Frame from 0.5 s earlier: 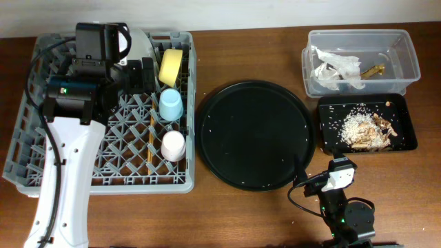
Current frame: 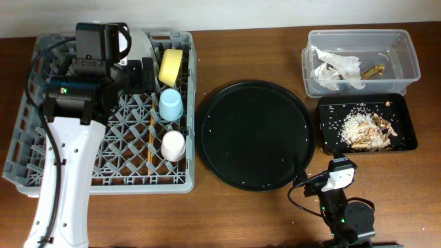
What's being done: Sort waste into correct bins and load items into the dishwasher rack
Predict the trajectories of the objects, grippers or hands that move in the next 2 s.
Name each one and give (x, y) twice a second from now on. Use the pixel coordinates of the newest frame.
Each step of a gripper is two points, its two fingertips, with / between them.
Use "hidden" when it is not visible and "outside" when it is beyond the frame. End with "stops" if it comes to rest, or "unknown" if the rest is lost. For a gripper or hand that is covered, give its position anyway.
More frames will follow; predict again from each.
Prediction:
robot's left gripper: (103, 72)/(146, 70) (71, 140)/(115, 129) (93, 164)/(132, 156) stops

